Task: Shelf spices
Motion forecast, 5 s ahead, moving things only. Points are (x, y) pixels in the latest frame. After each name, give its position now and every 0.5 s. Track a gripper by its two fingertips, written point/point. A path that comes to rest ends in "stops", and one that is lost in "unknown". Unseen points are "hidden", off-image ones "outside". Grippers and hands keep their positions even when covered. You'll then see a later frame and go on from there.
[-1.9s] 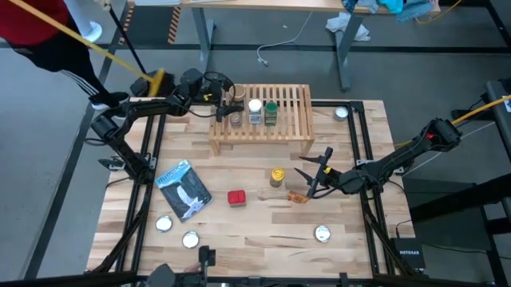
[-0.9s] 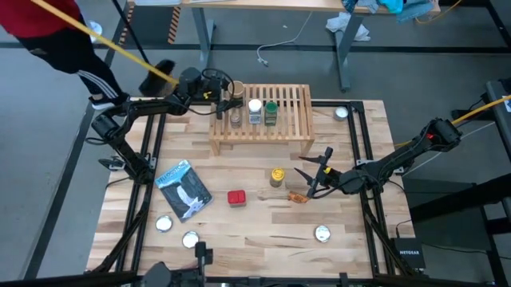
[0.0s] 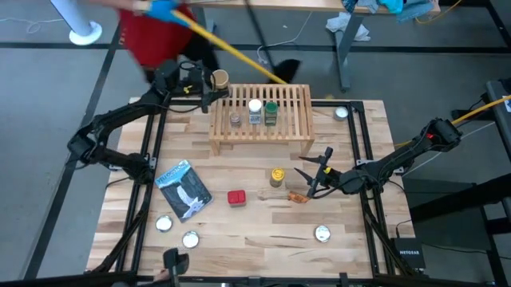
tan-lidded spice jar: (220, 83) (208, 94) (207, 111) (212, 132) (220, 152) (232, 160) (239, 164) stops
robot's left gripper: (225, 77)/(227, 91) (213, 86)/(216, 101) (210, 106)/(214, 120) (215, 127)/(219, 141) (224, 148)/(228, 160) (235, 156)/(240, 168) (243, 161)/(247, 172) (243, 158)/(248, 169) (242, 159)/(247, 170) stops

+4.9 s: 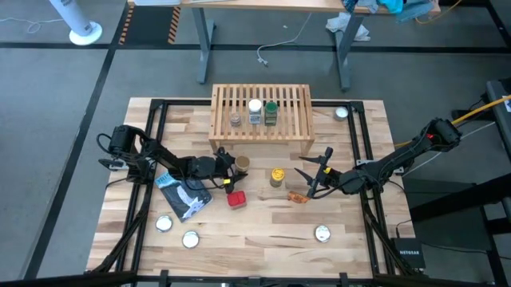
robot's left gripper: (244, 162)/(248, 174) (244, 162)/(247, 174) (244, 164)/(247, 176) (244, 162)/(247, 175) (244, 161)/(248, 176) (245, 158)/(249, 176) (246, 155)/(250, 174) (244, 150)/(248, 170) (229, 142)/(233, 165) (214, 136)/(218, 160) (202, 132)/(207, 156)

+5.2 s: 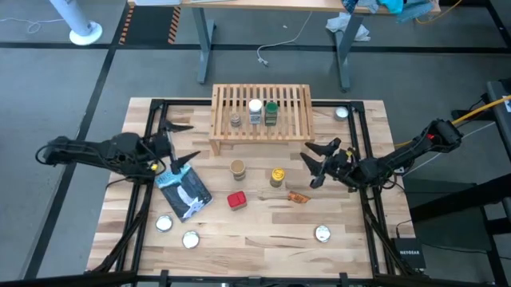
robot's left gripper: (194, 128)/(201, 151) (183, 124)/(190, 147) (183, 124)/(190, 147) (183, 124)/(190, 147) (183, 124)/(190, 147) (183, 125)/(190, 147) (183, 125)/(190, 147) (183, 125)/(190, 147) (184, 125)/(190, 148) (186, 131)/(192, 153) (186, 133)/(191, 156)
robot's right gripper: (300, 153)/(305, 144) (298, 142)/(302, 134) (283, 123)/(288, 114) (283, 121)/(287, 111) (284, 121)/(288, 111) (277, 121)/(283, 107) (273, 123)/(277, 106) (269, 125)/(272, 107) (268, 122)/(270, 107) stops

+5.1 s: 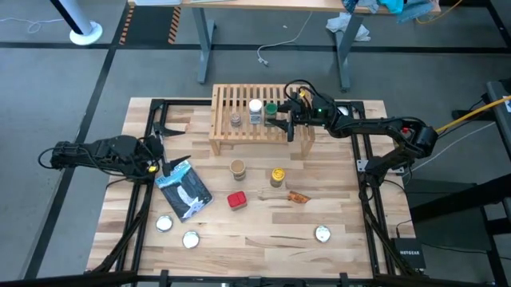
green-capped spice bottle: (271, 115) (271, 115) (271, 115) (273, 115) (279, 115) (291, 120) (310, 134) (316, 151) (312, 162) (308, 167) (307, 168)
robot's right gripper: (268, 119)/(270, 109) (268, 119)/(270, 109) (268, 120)/(270, 110) (268, 119)/(270, 110) (272, 117)/(273, 107) (288, 124)/(289, 114) (313, 138)/(313, 128) (315, 157)/(314, 150) (310, 165)/(309, 157) (306, 170)/(308, 162) (305, 173)/(308, 164)

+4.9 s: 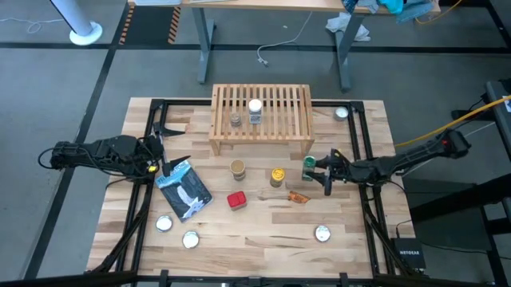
robot's right gripper: (306, 172)/(308, 164) (302, 172)/(304, 163) (297, 172)/(300, 164) (296, 170)/(300, 161) (296, 171)/(301, 161) (297, 171)/(302, 160) (296, 172)/(300, 161) (297, 170)/(301, 158) (302, 157)/(306, 144) (287, 131)/(292, 118) (265, 119)/(267, 106)

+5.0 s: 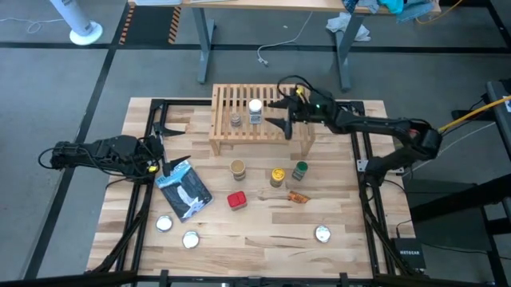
white-capped spice bottle: (255, 112) (255, 112) (255, 112) (255, 112) (255, 112) (255, 111) (255, 111) (255, 110) (255, 116) (255, 123) (264, 141)
robot's right gripper: (265, 119)/(267, 106) (263, 116)/(266, 103) (264, 118)/(266, 101) (257, 118)/(258, 100) (253, 120)/(254, 103) (253, 118)/(254, 103) (253, 115)/(254, 107) (253, 114)/(254, 106) (254, 112)/(255, 104) (253, 128)/(254, 119) (262, 145)/(265, 134)

